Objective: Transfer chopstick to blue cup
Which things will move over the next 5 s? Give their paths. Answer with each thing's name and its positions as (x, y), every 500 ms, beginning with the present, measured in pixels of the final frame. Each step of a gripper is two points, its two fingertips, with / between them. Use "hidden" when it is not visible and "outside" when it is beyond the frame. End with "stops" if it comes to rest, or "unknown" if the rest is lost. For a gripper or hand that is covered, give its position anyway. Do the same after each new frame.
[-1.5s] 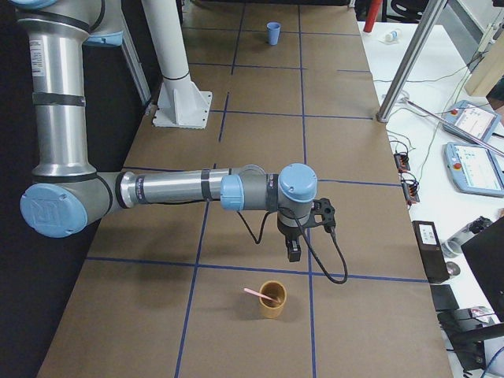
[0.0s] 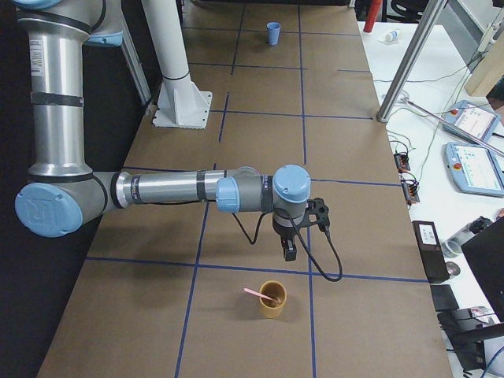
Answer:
blue cup: (273, 33) (273, 33) (273, 33) (273, 33) (275, 33) (276, 48) (278, 67) (279, 86) (277, 97) (273, 103) (272, 103)
robot's left gripper: outside (280, 3)/(278, 8) (278, 16)/(276, 21) (277, 21)/(275, 26) (277, 24)/(276, 27) (280, 30)/(280, 31) (279, 58)/(279, 58) (278, 78)/(279, 79) (276, 89)/(276, 90) (272, 93)/(273, 93) (275, 81)/(277, 85)
robot's right gripper: (282, 228)/(287, 256) (282, 226)/(288, 252) (282, 225)/(288, 252) (281, 225)/(288, 252) (281, 225)/(287, 251) (280, 222)/(286, 249) (280, 222)/(286, 248) (281, 220)/(287, 246) (281, 218)/(287, 244) (281, 215)/(287, 242) (278, 223)/(283, 249)

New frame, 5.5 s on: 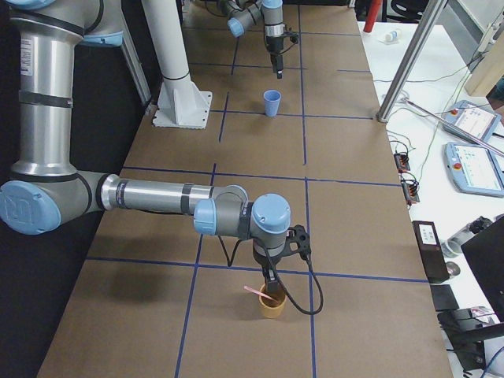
pink chopstick: (262, 295) (262, 295) (263, 295) (264, 293) (266, 291) (269, 273) (272, 240) (275, 207) (277, 154) (279, 101) (278, 73)
tan wooden cup: (272, 299) (272, 299) (272, 299) (272, 299) (272, 299) (275, 298) (279, 297) (283, 295) stops
robot's left gripper: (276, 73)/(279, 79) (275, 74)/(279, 79) (275, 74)/(279, 79) (275, 74)/(279, 79) (275, 74)/(279, 79) (275, 74)/(279, 79) (275, 73)/(279, 79) (275, 70)/(280, 75) (282, 61)/(286, 64) (289, 54)/(294, 57) (290, 53)/(295, 57)
robot's right gripper: (264, 254)/(270, 282) (249, 270)/(253, 299) (244, 277)/(247, 302) (244, 286)/(246, 301) (248, 294)/(248, 296) (259, 281)/(259, 283) (255, 252)/(255, 254) (255, 203)/(255, 205) (282, 137)/(282, 138) (283, 75)/(282, 76) (269, 57)/(268, 58)

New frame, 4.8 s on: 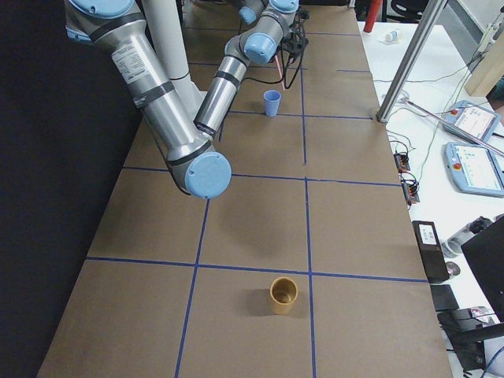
pink chopstick: (280, 72) (277, 74) (275, 78) (274, 85) hidden hidden hidden (269, 99) stops
robot's left gripper: (290, 53)/(295, 57) (290, 53)/(295, 57) (290, 53)/(294, 57) (290, 53)/(294, 57) (290, 53)/(294, 57) (288, 50)/(291, 55) (283, 31)/(285, 37) (287, 2)/(284, 9) outside outside outside
robot's right gripper: (273, 61)/(272, 62) (267, 58)/(267, 59) (267, 65)/(267, 66) (268, 75)/(268, 75) (270, 73)/(265, 79) (283, 78)/(271, 94) (285, 123)/(276, 144) (286, 188)/(285, 213) (276, 235)/(282, 263) (274, 239)/(280, 267) (276, 234)/(281, 262)

